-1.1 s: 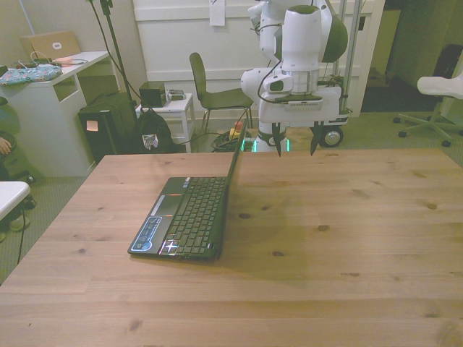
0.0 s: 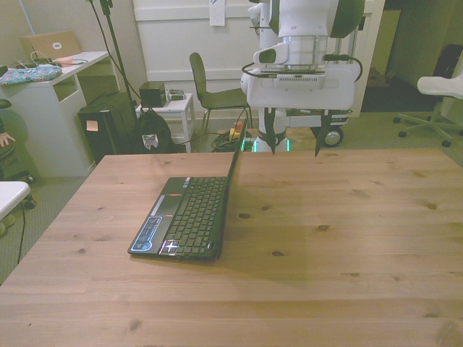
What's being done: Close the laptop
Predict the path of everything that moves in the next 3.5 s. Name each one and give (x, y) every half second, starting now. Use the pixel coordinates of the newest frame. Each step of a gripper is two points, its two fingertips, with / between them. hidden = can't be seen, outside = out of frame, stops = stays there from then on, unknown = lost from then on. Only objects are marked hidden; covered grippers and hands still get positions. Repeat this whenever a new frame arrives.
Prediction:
black laptop: (195, 210) (195, 210) (195, 210) (194, 208) (190, 205) (188, 208) (185, 213) (184, 216)
robot gripper: (273, 155)/(315, 157) (270, 157)/(300, 158) (267, 159)/(284, 160) (252, 155)/(259, 156) (214, 148)/(220, 149) (197, 161)/(201, 162) (185, 180)/(188, 181) (177, 191)/(180, 192)

